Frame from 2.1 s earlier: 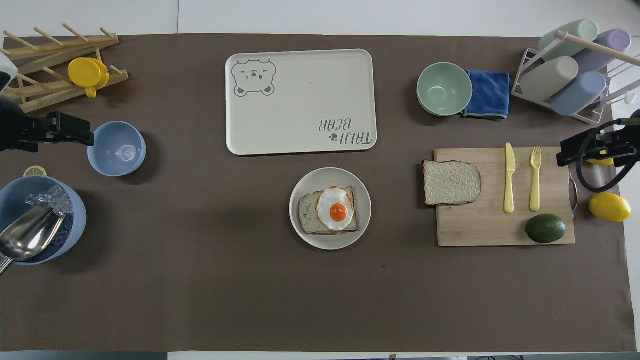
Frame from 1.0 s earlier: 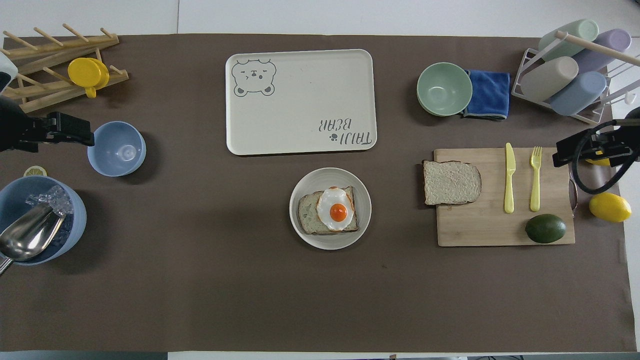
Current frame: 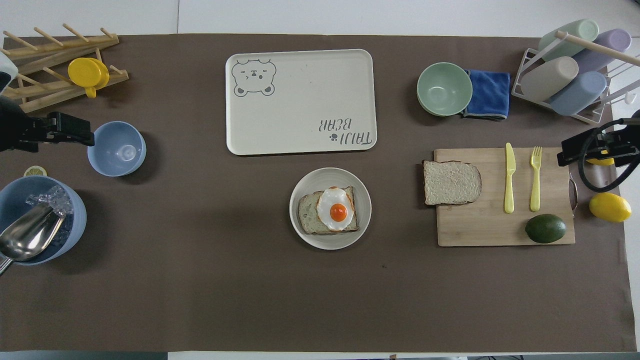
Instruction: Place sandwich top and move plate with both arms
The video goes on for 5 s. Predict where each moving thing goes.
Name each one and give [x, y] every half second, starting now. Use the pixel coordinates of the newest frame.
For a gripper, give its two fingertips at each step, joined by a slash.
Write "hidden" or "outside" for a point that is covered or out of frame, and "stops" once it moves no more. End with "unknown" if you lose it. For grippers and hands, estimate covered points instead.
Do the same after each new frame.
robot's right gripper: [615, 160]/[562, 160] [613, 157]/[559, 154] [513, 152]/[464, 155] [475, 157]/[431, 158] [475, 155]/[431, 152] [459, 163]/[418, 165] [443, 171]/[407, 175] [444, 180]/[408, 185] [445, 183]/[416, 187] [446, 185]/[417, 189] [443, 187]/[425, 189]

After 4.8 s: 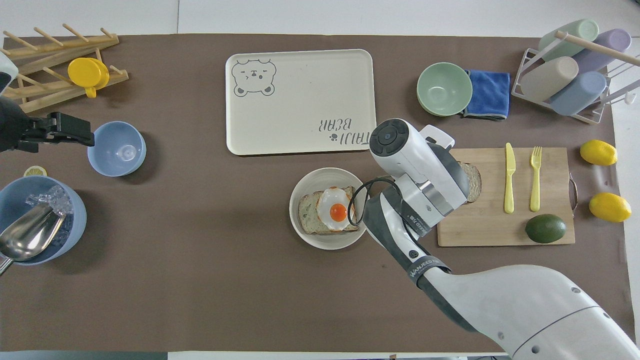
plain bread slice: [452, 183] [454, 182] [405, 185] [349, 202] [337, 201] stops
robot's left gripper: [88, 138]/[34, 144] [88, 138]/[34, 144] [88, 138]/[34, 145] [90, 142]/[37, 148] [86, 146]/[33, 153] [82, 148]/[29, 156] [89, 151]/[37, 159] [163, 157]/[120, 164] [260, 169]/[223, 176] [291, 181]/[257, 185] [296, 197]/[263, 200]
robot's right gripper: [445, 186]/[423, 189] [438, 186]/[433, 186] [406, 185]/[402, 186] [342, 209]/[339, 209] [324, 205]/[320, 205] [322, 206]/[308, 206] [374, 173]/[332, 169] [532, 154]/[480, 155] [612, 175]/[558, 177] [610, 171]/[556, 174] [618, 168]/[563, 170]

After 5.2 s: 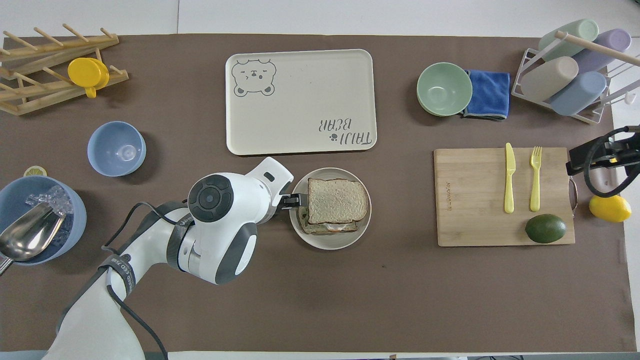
plain bread slice: [336, 201] [336, 201] [335, 198] [333, 192] [323, 168] [305, 122] [295, 81] [296, 81] [295, 87] stops
round white plate: [330, 208] [330, 208] [330, 207] [328, 203] [319, 181] [302, 135] [293, 92] [294, 94] [293, 100] stops
bread slice with fried egg: [328, 210] [328, 210] [328, 209] [326, 205] [317, 184] [303, 141] [294, 100] stops
robot's left gripper: [299, 199]/[266, 202] [296, 203]/[281, 204] [290, 203]/[288, 204] [290, 204]/[289, 204] [278, 190]/[277, 190] [246, 133]/[245, 134] [254, 103]/[253, 103] [255, 101]/[254, 101] [259, 105]/[248, 108] [246, 93]/[215, 104] [168, 93]/[128, 105]
robot's right gripper: [626, 169]/[570, 169] outside/[586, 166] [639, 161]/[583, 160] stops

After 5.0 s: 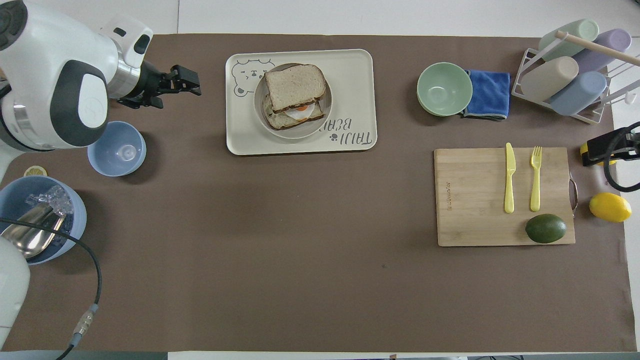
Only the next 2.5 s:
robot's left gripper: [163, 94]/[123, 106] [94, 128]/[42, 137] [93, 164]/[39, 170] [95, 160]/[43, 167] [93, 156]/[40, 162] [93, 156]/[40, 162]

